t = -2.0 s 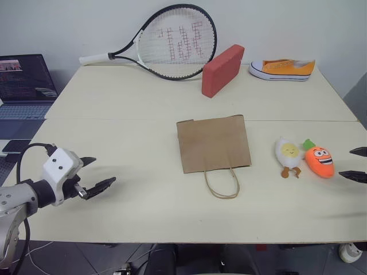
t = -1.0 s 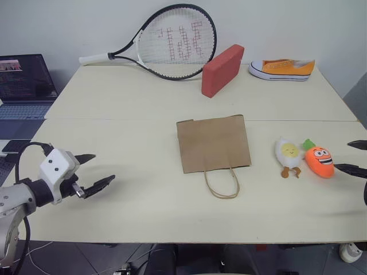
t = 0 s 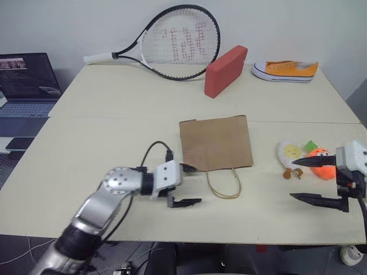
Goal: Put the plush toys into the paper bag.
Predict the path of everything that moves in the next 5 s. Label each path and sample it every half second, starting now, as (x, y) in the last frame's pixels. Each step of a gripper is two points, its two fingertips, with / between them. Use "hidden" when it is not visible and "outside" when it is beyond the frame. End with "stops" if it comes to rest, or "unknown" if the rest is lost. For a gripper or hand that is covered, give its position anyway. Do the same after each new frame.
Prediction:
brown paper bag: (216, 144) (216, 144) (217, 144) (220, 136) (220, 134) (221, 133) (216, 130) (214, 130) (217, 132) (218, 134) (220, 134)
left gripper: (197, 170)/(202, 200) (228, 171)/(231, 200) (233, 179)/(235, 182) (243, 147)/(244, 149) (244, 135)/(245, 136) (243, 125)/(244, 127) (237, 87)/(238, 89) (236, 71)/(237, 73) (243, 85)/(244, 88) (246, 101)/(247, 103) (248, 114)/(249, 116)
right gripper: (292, 162)/(289, 194) (288, 166)/(283, 198) (288, 165)/(281, 197) (256, 166)/(249, 178) (234, 157)/(231, 161) (218, 147)/(217, 150) (222, 148)/(220, 151) (224, 148)/(222, 151) (223, 149)/(221, 152) (243, 148)/(238, 152) (272, 148)/(265, 154)

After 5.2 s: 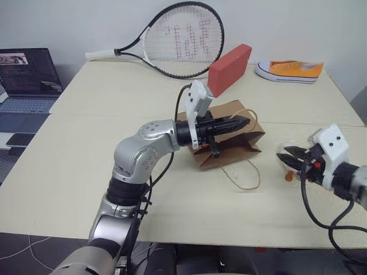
brown paper bag: (220, 135) (219, 134) (219, 134) (219, 134) (218, 135) (210, 135) (200, 136) (190, 136) (191, 137) (190, 137) (188, 138)
white egg plush toy: (290, 156) (291, 157) (287, 157) (264, 157) (241, 156) hidden hidden hidden hidden hidden hidden
left gripper: (249, 119)/(250, 121) (250, 120)/(251, 123) (250, 122)/(251, 123) (249, 122)/(250, 124) (248, 123)/(249, 125) (244, 120)/(246, 122) (240, 116)/(242, 118) (236, 113)/(237, 115) (233, 120)/(235, 122) (226, 122)/(227, 124) (222, 126)/(224, 128)
right gripper: (284, 148)/(276, 154) (294, 153)/(282, 161) (289, 155)/(281, 160) (265, 153)/(258, 158) (241, 151)/(235, 156) (225, 145)/(219, 151) (211, 141)/(204, 149) (197, 137)/(189, 146) (222, 134)/(206, 150) (272, 138)/(253, 153) (335, 152)/(314, 159)

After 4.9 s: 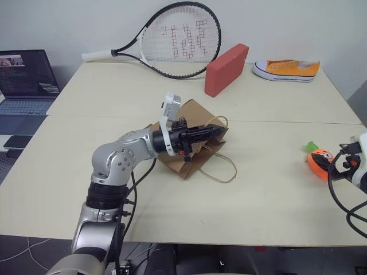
brown paper bag: (188, 138) (185, 138) (183, 137) (183, 137) (184, 136) (183, 136) (183, 136) (183, 136) (181, 135) (180, 135) (180, 132)
white egg plush toy: hidden hidden hidden (181, 144) (181, 144) hidden hidden hidden hidden hidden (177, 137)
orange carrot plush toy: (323, 163) (316, 162) (307, 160) (250, 154) (204, 152) (191, 146) (188, 145) (190, 144) (191, 142) (192, 141) (192, 135)
left gripper: (224, 128)/(225, 129) (219, 125)/(220, 127) (214, 123)/(215, 125) (213, 121)/(214, 122) (216, 120)/(217, 122) (220, 123)/(222, 125) (221, 124)/(222, 126) (219, 122)/(220, 123) (215, 118)/(216, 120) (211, 114)/(212, 116) (205, 108)/(206, 110)
right gripper: (333, 149)/(311, 154) (326, 155)/(311, 161) (316, 159)/(308, 163) (258, 155)/(252, 160) (212, 151)/(206, 157) (196, 143)/(190, 149) (199, 141)/(188, 151) (208, 144)/(196, 155) (214, 152)/(206, 159) (220, 159)/(215, 164) (224, 151)/(221, 154)

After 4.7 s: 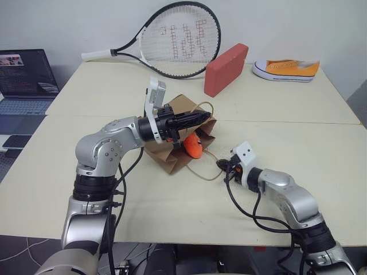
brown paper bag: (179, 134) (180, 131) (206, 142) (222, 154) (225, 148) (228, 143) (231, 139) (231, 139) (232, 140) (233, 140) (236, 140)
white egg plush toy: hidden (177, 137) (201, 153) hidden hidden hidden hidden hidden hidden hidden hidden
orange carrot plush toy: (191, 142) (193, 131) (216, 137) (229, 149) (231, 144) (233, 140) (236, 136) stops
left gripper: (210, 113)/(211, 115) (201, 105)/(202, 107) (210, 89)/(212, 91) (220, 97)/(221, 99) (212, 93)/(216, 101) (204, 90)/(211, 104) (192, 91)/(201, 109) (192, 107)/(203, 126) (193, 124)/(205, 142) (199, 133)/(213, 152) (209, 133)/(226, 151)
right gripper: (218, 160)/(216, 163) (227, 146)/(225, 148) (260, 125)/(258, 128) (267, 120)/(265, 123) (275, 114)/(267, 117) (282, 107)/(269, 112) (292, 103)/(274, 111) (288, 118)/(275, 138) (283, 134)/(276, 164) (280, 140)/(276, 174) (283, 135)/(273, 167)

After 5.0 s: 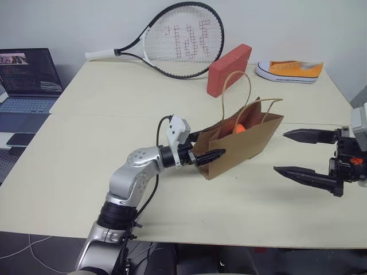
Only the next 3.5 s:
brown paper bag: (236, 140) (239, 144) (242, 146) (242, 151) (241, 151) (241, 151) stops
orange carrot plush toy: (238, 137) hidden hidden hidden hidden (249, 147) stops
left gripper: (209, 133)/(226, 151) (214, 138)/(220, 145) (214, 139)/(216, 140) (214, 140)/(215, 141) (212, 137)/(214, 144) (202, 129)/(205, 152) (165, 130)/(173, 153) (129, 131)/(140, 154)
right gripper: (283, 135)/(273, 167) (283, 135)/(272, 170) (292, 136)/(280, 172) (312, 145)/(297, 181) (319, 152)/(302, 189) (315, 150)/(298, 186) (331, 136)/(315, 169) (347, 123)/(332, 152)

